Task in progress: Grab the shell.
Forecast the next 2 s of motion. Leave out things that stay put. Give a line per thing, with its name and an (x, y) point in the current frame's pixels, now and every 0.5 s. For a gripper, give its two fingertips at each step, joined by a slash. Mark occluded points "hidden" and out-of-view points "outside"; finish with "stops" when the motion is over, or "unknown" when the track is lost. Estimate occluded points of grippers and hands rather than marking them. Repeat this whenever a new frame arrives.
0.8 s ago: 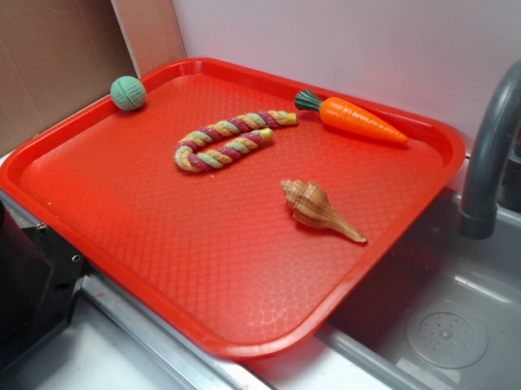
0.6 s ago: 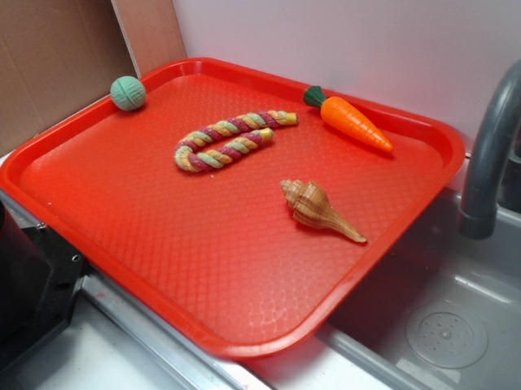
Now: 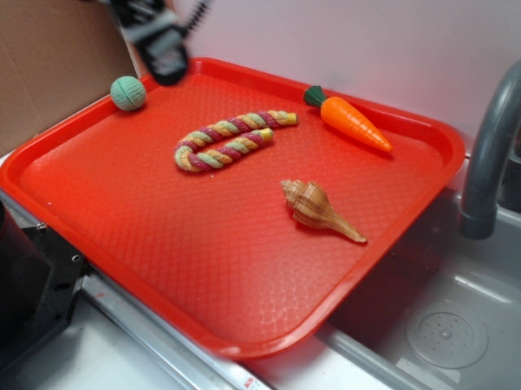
brown spiral seashell: (317, 209) (317, 209) (317, 209) (299, 184) (270, 144)
robot's right gripper: (151, 54)/(175, 85) (197, 66)/(215, 102) (278, 122)/(277, 169) (329, 200)/(309, 250) (326, 183)/(317, 223)

